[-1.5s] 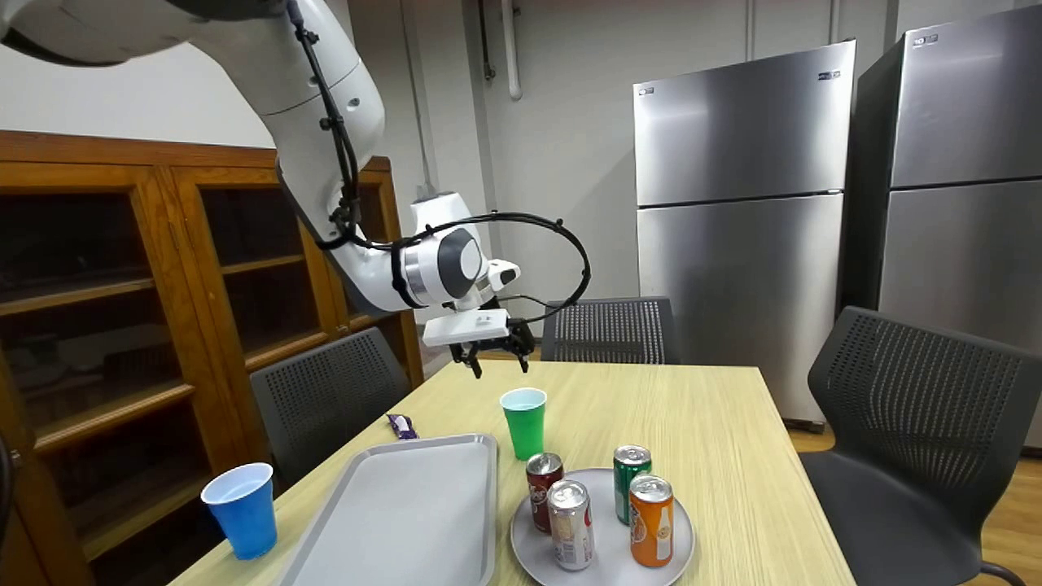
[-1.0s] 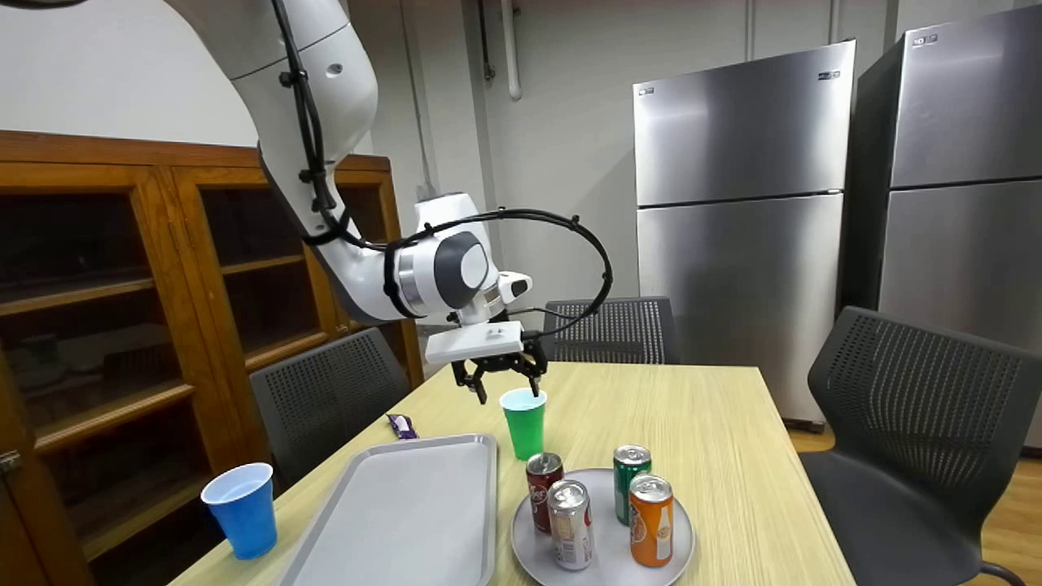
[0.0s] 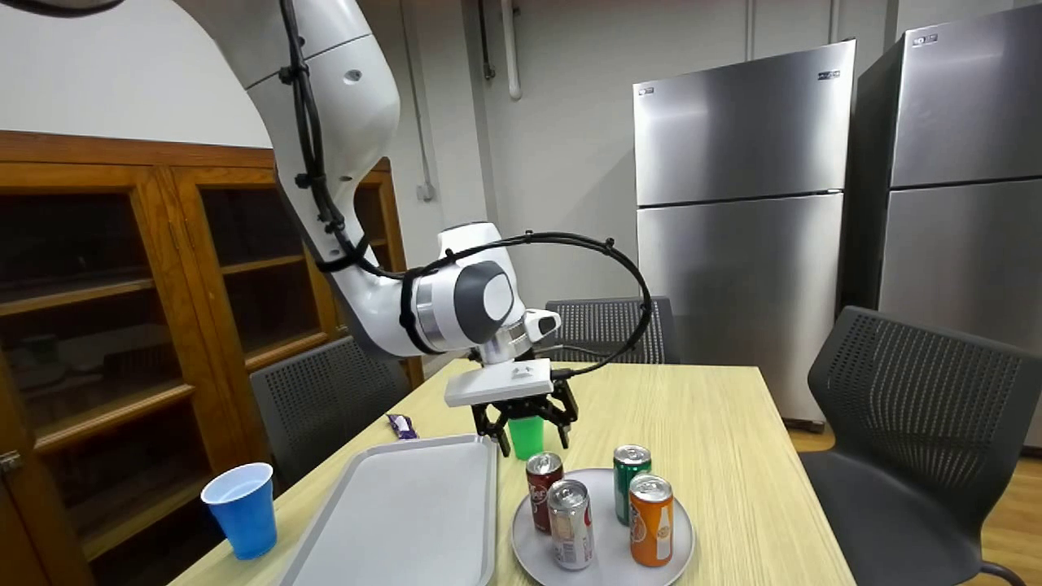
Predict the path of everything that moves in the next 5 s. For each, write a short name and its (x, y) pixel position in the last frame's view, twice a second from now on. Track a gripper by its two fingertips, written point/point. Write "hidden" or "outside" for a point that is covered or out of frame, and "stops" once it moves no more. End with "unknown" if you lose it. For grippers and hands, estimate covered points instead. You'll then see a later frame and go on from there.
dark red Dr Pepper can: (545, 493) (545, 493) (545, 493) (544, 492) (527, 477) (510, 461) (488, 446) (434, 437) (391, 435) (370, 436) (367, 446)
gripper: (564, 443)/(509, 453) (566, 461)/(511, 471) (568, 469)/(513, 479) (567, 472)/(519, 481) (562, 476)/(526, 482) (547, 454)/(512, 461) (505, 430)/(471, 438) (452, 422)/(420, 431) (405, 417)/(373, 427) (387, 420)/(356, 430) (383, 428)/(352, 438)

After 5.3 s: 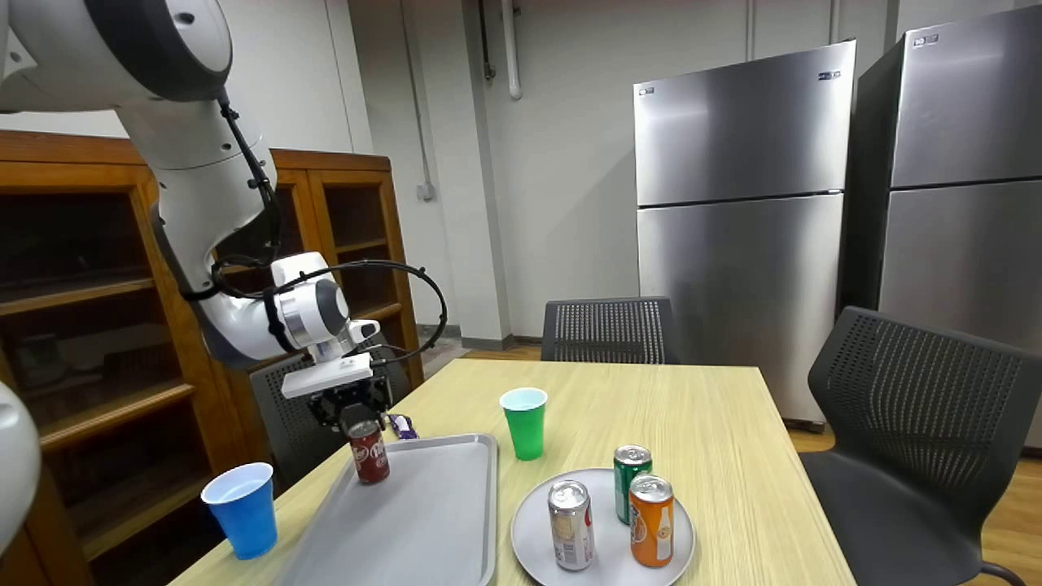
gripper: (383, 426)/(350, 437) (391, 403)/(347, 417) (411, 381)/(367, 394) (434, 374)/(388, 386) (460, 385)/(411, 395) (500, 402)/(448, 410) (540, 423)/(485, 425) (569, 448)/(512, 444) (592, 484)/(533, 476) (598, 505)/(540, 494) (602, 511)/(544, 500)

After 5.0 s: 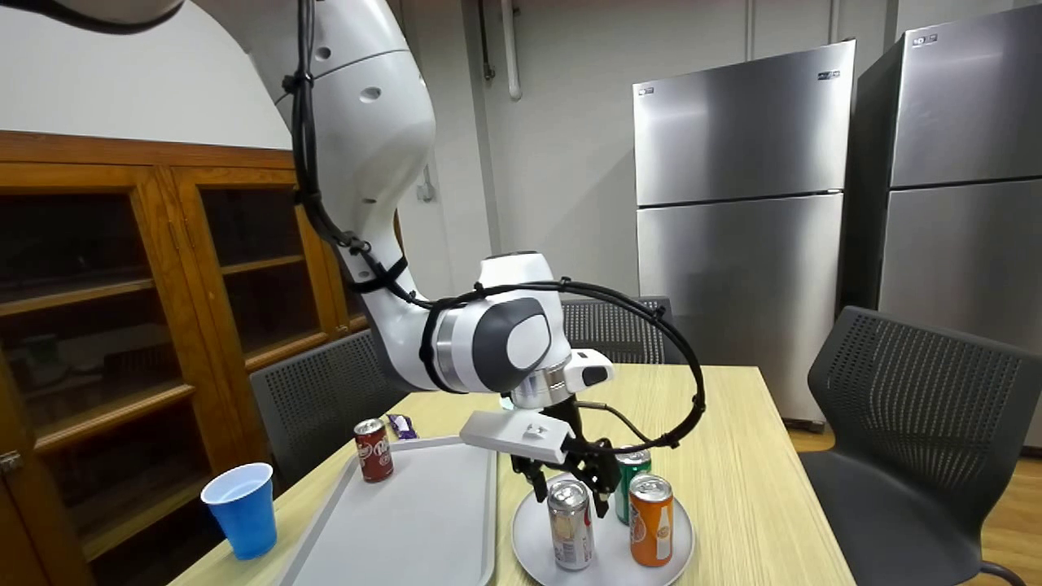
silver Diet Coke can: (570, 524) (570, 524) (567, 523) (534, 497) (496, 469) (460, 443) (444, 434) (438, 438) stops
gripper: (602, 511)/(544, 500) (600, 514)/(546, 504) (589, 515)/(551, 508) (563, 486)/(528, 482) (518, 450)/(486, 449) (476, 431)/(445, 432) (458, 422)/(429, 424) (452, 427)/(425, 429) (455, 426)/(423, 429) (463, 405)/(423, 408) (486, 380)/(446, 382)

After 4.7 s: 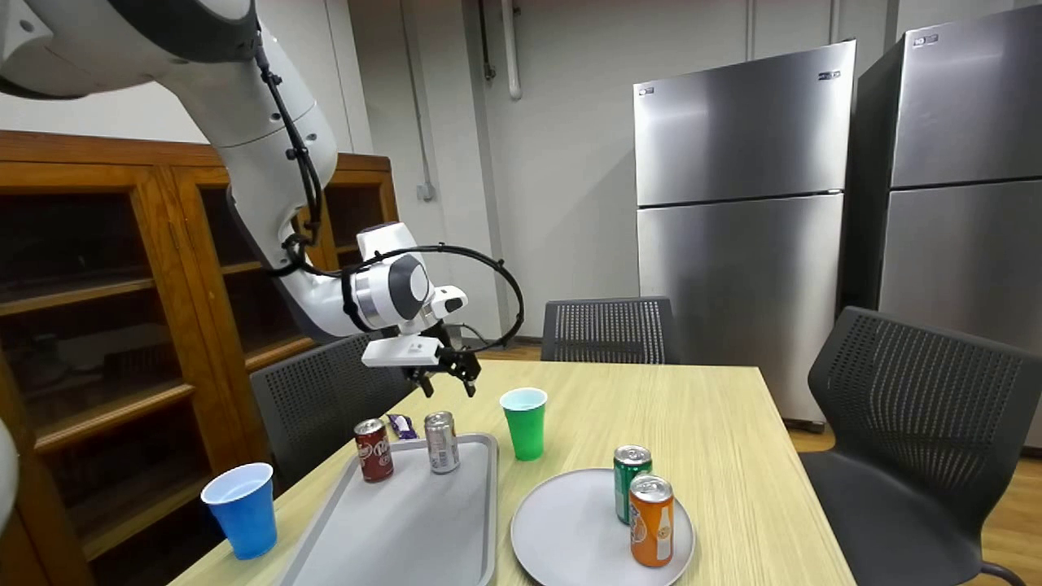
gripper: (472, 392)/(432, 395) (502, 374)/(460, 376) (540, 376)/(494, 376) (582, 392)/(532, 388) (615, 412)/(563, 404) (640, 435)/(586, 424) (653, 451)/(600, 438) (661, 466)/(608, 452) (659, 467)/(607, 454) (653, 472)/(618, 462) (655, 465)/(621, 455)

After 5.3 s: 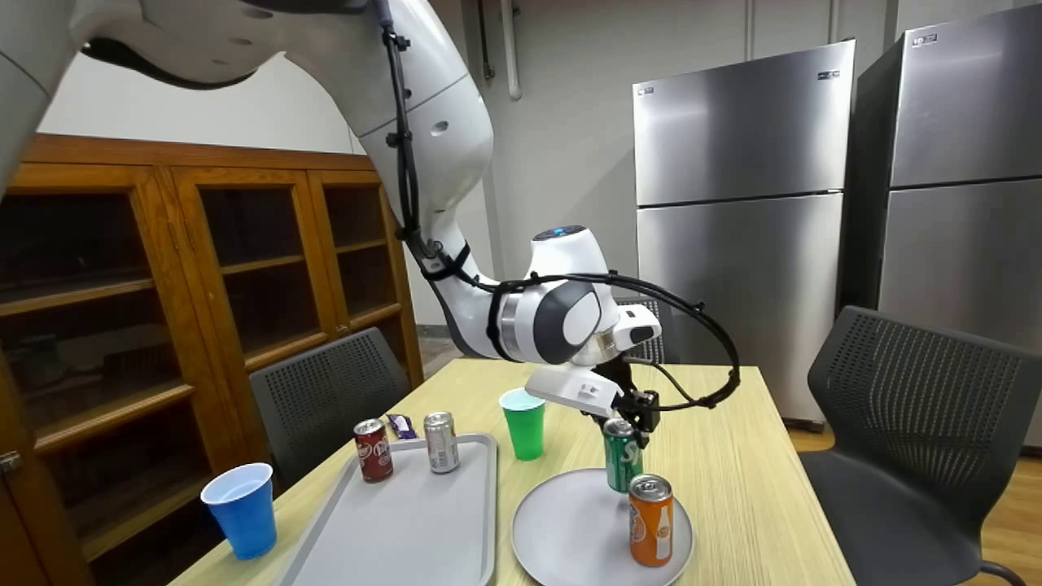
green Sprite can: (624, 456) (564, 437) (495, 426) (431, 430) (379, 441) (350, 455) (352, 468) (353, 481) (355, 488) stops
gripper: (644, 445)/(611, 437) (586, 421)/(555, 416) (515, 411)/(485, 409) (450, 413)/(419, 413) (394, 420)/(363, 423) (365, 438)/(332, 443) (365, 461)/(332, 465) (370, 464)/(338, 467) (376, 466)/(345, 467) (384, 447)/(339, 449) (413, 408)/(369, 409)

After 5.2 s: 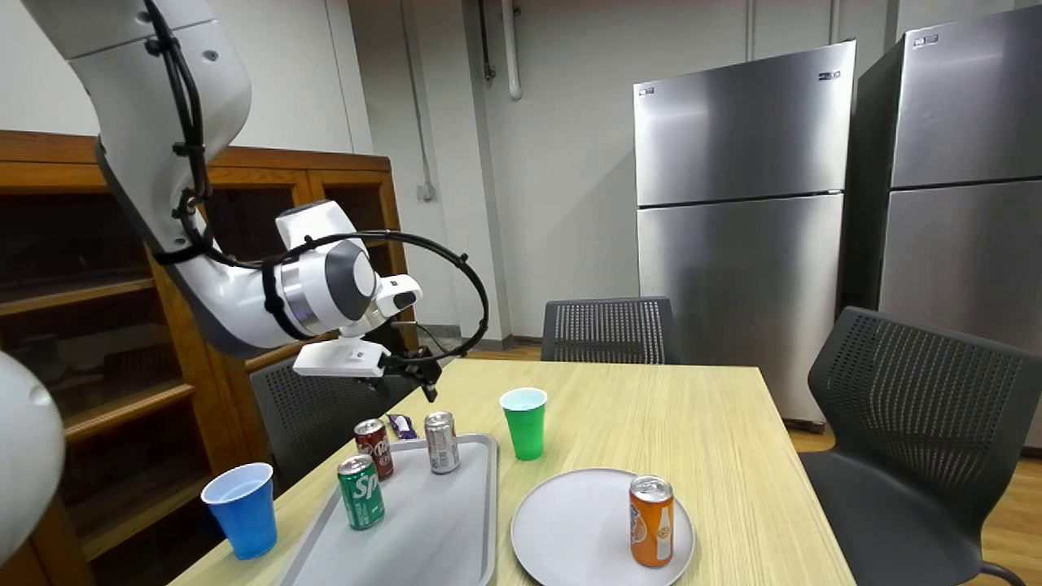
orange Fanta can: (651, 521) (651, 521) (651, 521) (651, 521) (651, 521) (651, 521) (651, 521) (651, 521) (650, 518) (637, 497) (624, 476)
gripper: (431, 396)/(386, 398) (486, 383)/(441, 384) (532, 389)/(486, 386) (582, 403)/(531, 398) (624, 432)/(570, 419) (646, 470)/(591, 448) (645, 502)/(594, 472) (663, 516)/(614, 484) (671, 525)/(623, 493) (673, 523)/(640, 502) (665, 504)/(633, 485)

